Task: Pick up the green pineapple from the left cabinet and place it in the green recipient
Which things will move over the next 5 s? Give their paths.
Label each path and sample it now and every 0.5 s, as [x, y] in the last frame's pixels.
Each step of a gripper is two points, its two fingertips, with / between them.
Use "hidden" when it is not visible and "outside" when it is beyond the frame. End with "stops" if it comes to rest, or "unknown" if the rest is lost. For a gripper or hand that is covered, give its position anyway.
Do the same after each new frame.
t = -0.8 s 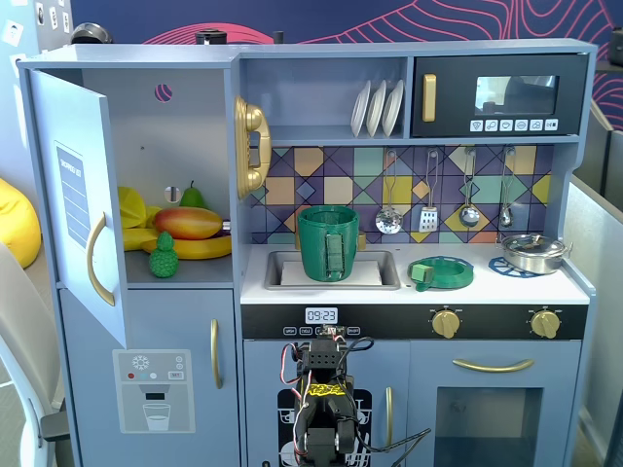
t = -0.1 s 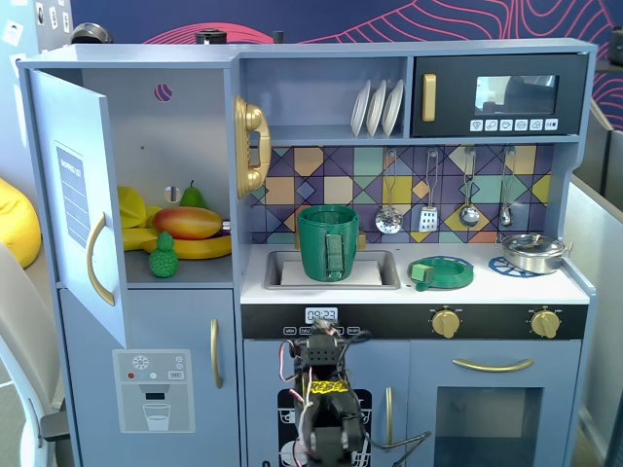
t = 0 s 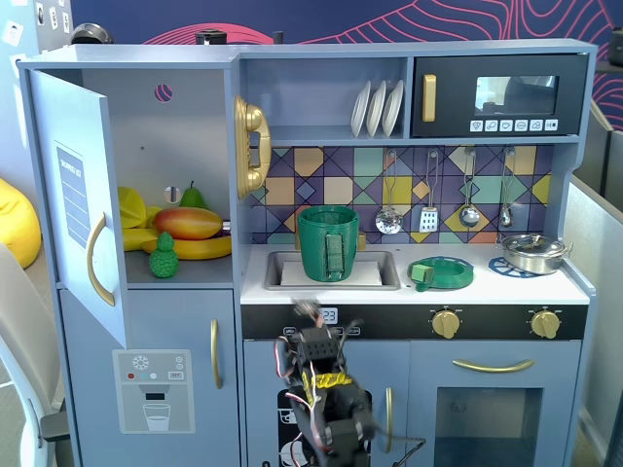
green toy pineapple: [164, 256] [164, 256] [164, 256] [164, 256] [164, 256] [164, 256] [165, 255] [191, 243] [228, 226] hidden hidden
gripper: [310, 388]/[310, 388] [219, 273]/[208, 276] [191, 251]/[152, 265] [188, 242]/[147, 256] [184, 240]/[143, 253] [178, 240]/[138, 253] [174, 240]/[151, 249] [176, 233]/[168, 238] [278, 204]/[269, 209] [335, 180]/[327, 181] [335, 183]/[300, 187]

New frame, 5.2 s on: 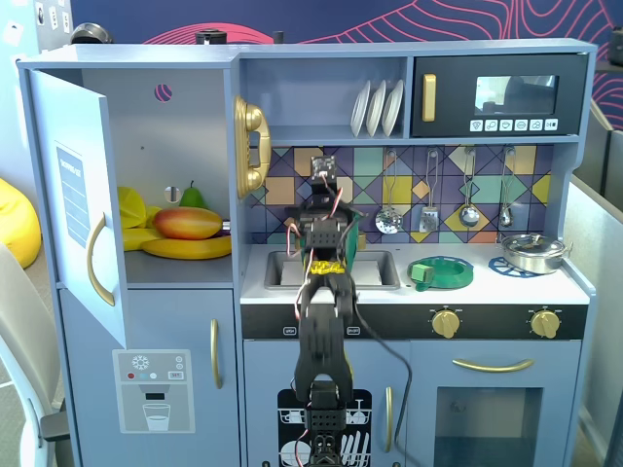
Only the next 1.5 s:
gripper: [335, 193]/[297, 196] [338, 338]/[301, 336] [338, 412]/[313, 408] [338, 428]/[314, 425]

